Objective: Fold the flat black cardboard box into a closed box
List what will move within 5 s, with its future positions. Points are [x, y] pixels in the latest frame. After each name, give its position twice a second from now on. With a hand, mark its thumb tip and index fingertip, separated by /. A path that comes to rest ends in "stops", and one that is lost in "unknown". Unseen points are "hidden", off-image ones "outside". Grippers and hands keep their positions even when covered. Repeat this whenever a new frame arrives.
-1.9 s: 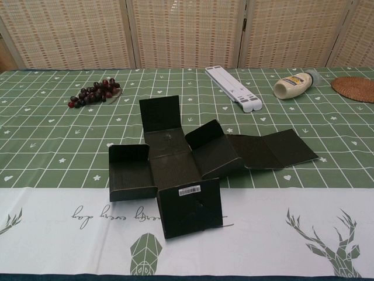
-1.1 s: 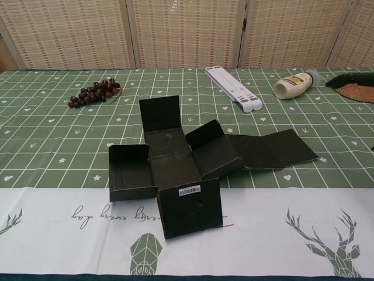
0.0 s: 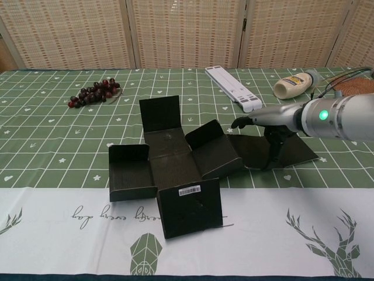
black cardboard box: [191, 164] [188, 162] [187, 163] [185, 162] [184, 162] [184, 162] [190, 164] [195, 170] [194, 176] [194, 181] [194, 183]
left robot hand: outside outside [43, 156]/[75, 93] [65, 161]/[98, 101] [89, 170]/[124, 113] [102, 179]/[144, 117] [129, 179]/[167, 109] [158, 188]/[180, 116] [161, 193]/[179, 125] [162, 199]/[178, 136] [164, 205]/[176, 143]
right robot hand: [262, 170]/[231, 126] [254, 169]/[226, 131] [251, 167]/[224, 128] [249, 166]/[222, 126] [247, 166]/[219, 126] [243, 165]/[216, 125] [238, 160]/[206, 122] [235, 158]/[192, 125] [236, 160]/[185, 131] [238, 160]/[184, 133] [235, 160]/[178, 134]

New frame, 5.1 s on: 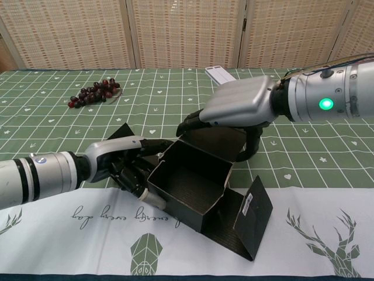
black cardboard box: [193, 183] [191, 180] [192, 181] [189, 171] [179, 149] [161, 122] [157, 94] [154, 100] [147, 112] [151, 129] [160, 151]
left robot hand: [165, 206]/[176, 145] [169, 209]/[175, 149] [174, 208]/[182, 152] [169, 204]/[172, 148] [151, 186]/[155, 129] [130, 148]/[136, 100] [131, 108]/[134, 80] [128, 118]/[134, 82] [128, 140]/[138, 90] [133, 169]/[145, 110] [141, 192]/[159, 130]
right robot hand: [235, 160]/[177, 135] [231, 157]/[171, 132] [233, 153]/[172, 125] [224, 152]/[167, 122] [226, 123]/[172, 71] [285, 104]/[237, 32] [276, 122]/[236, 32] [248, 107]/[198, 5] [201, 110]/[153, 10] [188, 134]/[135, 58] [194, 169]/[141, 121]

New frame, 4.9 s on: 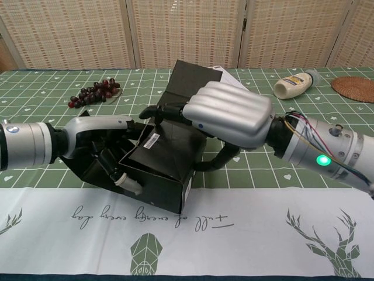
black cardboard box: [160, 149] [162, 159] [164, 166] [166, 167] [169, 170] [171, 170] [173, 165] [174, 157] [172, 156] [178, 160] [178, 160]
left robot hand: [141, 191]/[159, 129] [142, 198]/[161, 136] [143, 203]/[163, 142] [144, 207]/[165, 145] [148, 208]/[168, 146] [149, 210]/[170, 148] [149, 209]/[170, 146] [153, 203]/[170, 142] [155, 192]/[169, 132] [141, 181]/[167, 113] [115, 157]/[138, 84]
right robot hand: [193, 167]/[140, 117] [196, 178]/[145, 138] [197, 186]/[151, 154] [199, 188]/[159, 160] [203, 191]/[163, 166] [204, 194]/[173, 180] [201, 191]/[174, 177] [204, 179]/[166, 160] [222, 161]/[171, 131] [255, 155]/[206, 113] [277, 177]/[232, 140]

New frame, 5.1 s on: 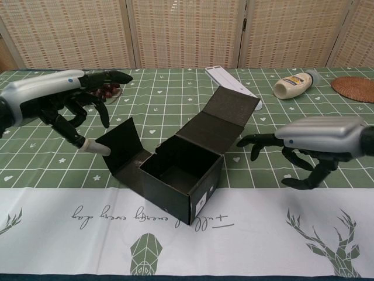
black cardboard box: [178, 160] [159, 154] [158, 157] [157, 157] [149, 158] [149, 144] [173, 89] [180, 61] [170, 67] [173, 83] [164, 96]
left robot hand: [109, 152]/[132, 78] [97, 150]/[118, 75] [91, 149]/[112, 74] [88, 148]/[110, 73] [76, 140]/[96, 65] [58, 122]/[72, 49] [28, 90]/[29, 20] [58, 87]/[48, 3] [95, 80]/[91, 0] [120, 77]/[120, 0] [125, 94]/[144, 1]
right robot hand: [282, 181]/[237, 145] [227, 151]/[196, 117] [230, 180]/[198, 122] [213, 191]/[192, 130] [186, 191]/[178, 131] [178, 174]/[179, 122] [199, 123]/[209, 78] [204, 101]/[221, 65] [195, 109]/[211, 72] [185, 124]/[199, 82] [174, 138]/[185, 91]

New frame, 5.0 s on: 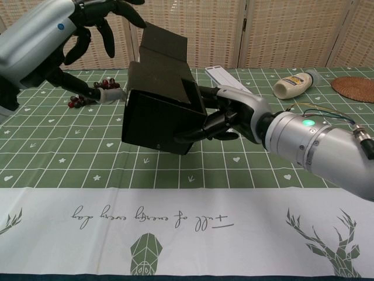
black cardboard box: [164, 96] [162, 102] [160, 116] [162, 132] [165, 142] [166, 143] [167, 144] [169, 145] [170, 145] [170, 145] [172, 141]
left robot hand: [125, 94]/[144, 1] [125, 109]/[148, 43] [128, 131]/[152, 79] [133, 153]/[154, 114] [136, 176]/[158, 132] [139, 180]/[160, 140] [141, 183]/[165, 143] [143, 184]/[166, 146] [143, 184]/[165, 146] [140, 185]/[164, 145] [131, 178]/[158, 134]
right robot hand: [174, 138]/[185, 91] [172, 144]/[180, 96] [171, 156]/[177, 108] [175, 170]/[177, 122] [179, 179]/[179, 130] [181, 181]/[181, 132] [182, 183]/[182, 133] [184, 184]/[184, 134] [184, 184]/[184, 134] [184, 184]/[184, 134] [186, 180]/[187, 131]

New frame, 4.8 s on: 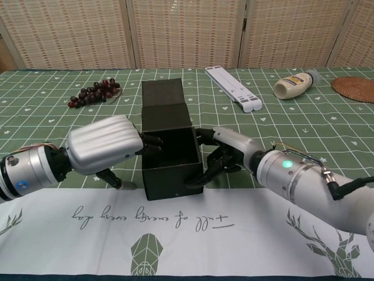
black cardboard box: [171, 145] [174, 135] [175, 133] [175, 135] [175, 136] [175, 136] [176, 136] [178, 135] [179, 130] [179, 120] [185, 115]
left robot hand: [136, 186]/[162, 143] [124, 166]/[152, 121] [112, 158]/[141, 110] [102, 167]/[132, 100] [109, 175]/[133, 106] [128, 176]/[143, 119] [149, 173]/[156, 122] [162, 171]/[164, 124] [165, 165]/[165, 121] [158, 159]/[160, 110] [158, 161]/[163, 104]
right robot hand: [185, 184]/[185, 134] [188, 174]/[189, 125] [191, 170]/[191, 122] [204, 156]/[203, 103] [228, 101]/[229, 43] [246, 64]/[248, 3] [256, 71]/[257, 10] [264, 77]/[266, 19] [267, 92]/[268, 39] [252, 113]/[253, 68] [215, 104]/[218, 68]

